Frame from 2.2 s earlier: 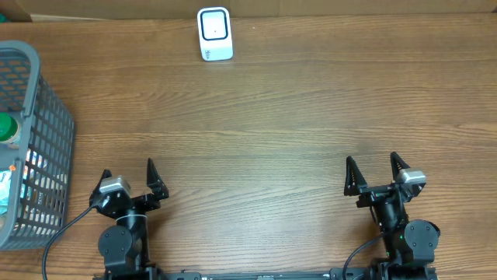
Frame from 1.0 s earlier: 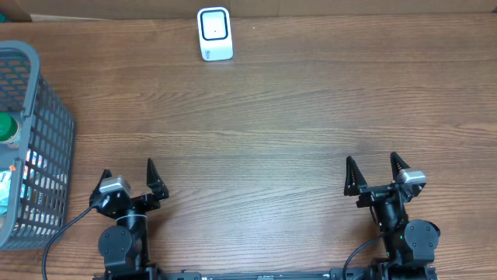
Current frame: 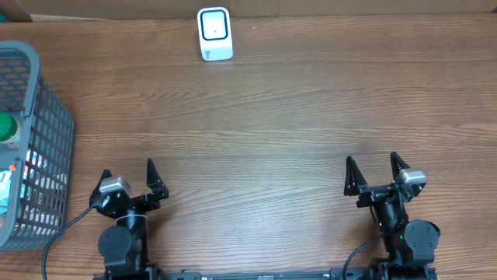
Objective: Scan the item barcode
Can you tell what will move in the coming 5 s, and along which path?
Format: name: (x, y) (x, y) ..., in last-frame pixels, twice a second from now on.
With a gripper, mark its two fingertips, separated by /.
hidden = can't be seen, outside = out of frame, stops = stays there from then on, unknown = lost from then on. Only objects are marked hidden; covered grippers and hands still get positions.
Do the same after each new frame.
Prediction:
robot's left gripper: (109, 171)/(149, 160) (109, 171)/(149, 160) (109, 171)/(149, 160) (109, 171)/(149, 160) (109, 171)/(149, 160) (109, 171)/(149, 160) (109, 171)/(149, 160) (109, 171)/(149, 160) (108, 170)/(149, 160) (95, 162)/(140, 151) (99, 122)/(147, 118)

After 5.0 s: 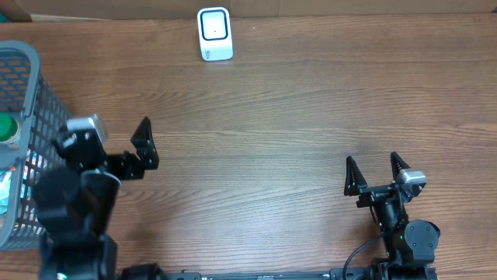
robot's left gripper: (99, 122)/(147, 118) (103, 114)/(149, 106) (109, 94)/(153, 89) (96, 53)/(143, 50) (84, 43)/(135, 40) (73, 73)/(124, 62) (33, 92)/(81, 68) outside/(30, 78) outside outside outside

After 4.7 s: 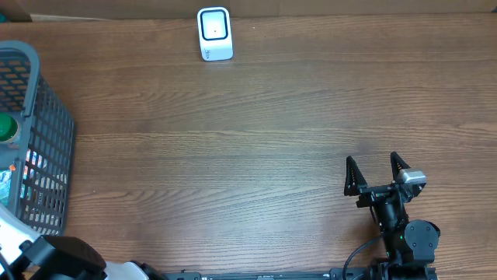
teal plastic packet: (2, 191) (2, 191) (2, 191) (2, 187) (2, 176) (6, 129) (82, 86) (185, 121) (220, 143) (243, 141) (267, 135)
robot's left gripper: outside outside outside outside outside outside (62, 76)/(62, 76) (183, 111)/(184, 111) (220, 129)/(221, 129) (240, 124)/(240, 124) (262, 119)/(262, 119)

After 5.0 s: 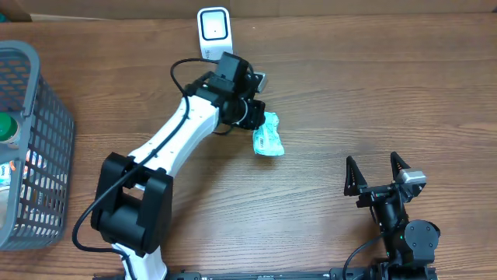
teal plastic packet: (267, 135) (272, 137) (276, 139) stops
small orange and white pack: (29, 164) (29, 164) (29, 164) (29, 164) (29, 164) (29, 164) (29, 164) (29, 164) (29, 164) hidden (35, 142)
robot's left gripper: (262, 119)/(262, 119) (271, 118)/(271, 118) (262, 127)/(276, 127) (241, 88)/(259, 88) (92, 72)/(113, 63) outside outside/(4, 138) (11, 169)/(25, 152) (24, 168)/(39, 152) (34, 160)/(35, 159) (24, 152)/(24, 152)

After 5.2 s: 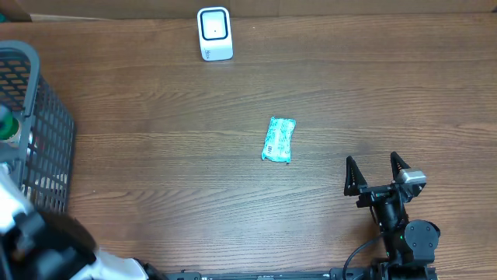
robot's left gripper: outside outside outside outside/(20, 118) outside/(22, 118) outside/(28, 122) (3, 144)/(33, 126) (9, 144)/(38, 129) (18, 142)/(34, 134) (18, 135)/(32, 128) (31, 135)/(35, 133)

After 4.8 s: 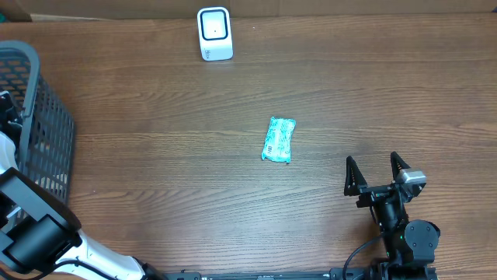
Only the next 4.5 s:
small orange and white pack: (36, 139) (35, 128) hidden hidden (233, 142) stops
robot's left gripper: (25, 137)/(40, 130) (25, 123)/(26, 123) outside (173, 92)/(174, 92) (222, 127)/(224, 128) (217, 95)/(247, 97) (36, 69)/(69, 45) outside outside/(0, 104) outside/(25, 117)

